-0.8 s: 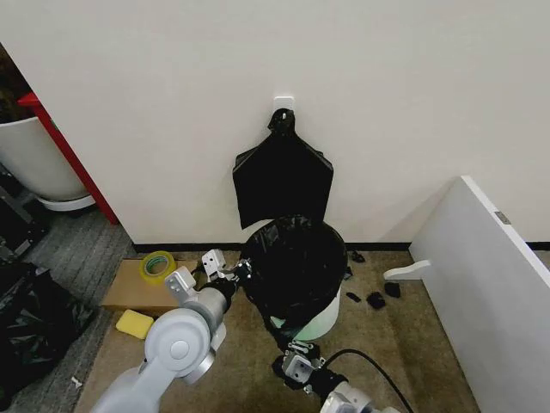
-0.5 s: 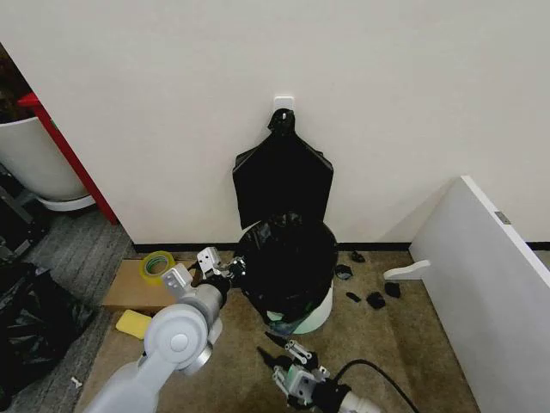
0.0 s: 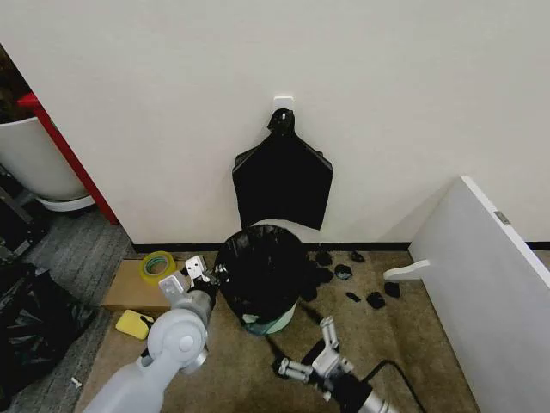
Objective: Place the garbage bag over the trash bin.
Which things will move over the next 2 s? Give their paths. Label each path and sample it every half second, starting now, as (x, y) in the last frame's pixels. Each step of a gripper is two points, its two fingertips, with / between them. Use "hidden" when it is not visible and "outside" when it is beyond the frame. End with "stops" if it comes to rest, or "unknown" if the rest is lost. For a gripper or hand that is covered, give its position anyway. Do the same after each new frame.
light green trash bin: (262, 281) (269, 290) (262, 296) stops
black garbage bag: (260, 276) (268, 286) (261, 292) stops
robot's left gripper: (223, 262)/(224, 262) (229, 271)/(231, 271) (225, 276)/(236, 271) (182, 276)/(212, 265) (137, 279)/(181, 273)
robot's right gripper: (295, 309)/(268, 338) (314, 283)/(278, 309) (319, 280)/(283, 303) (362, 251)/(323, 261) (406, 268)/(363, 269)

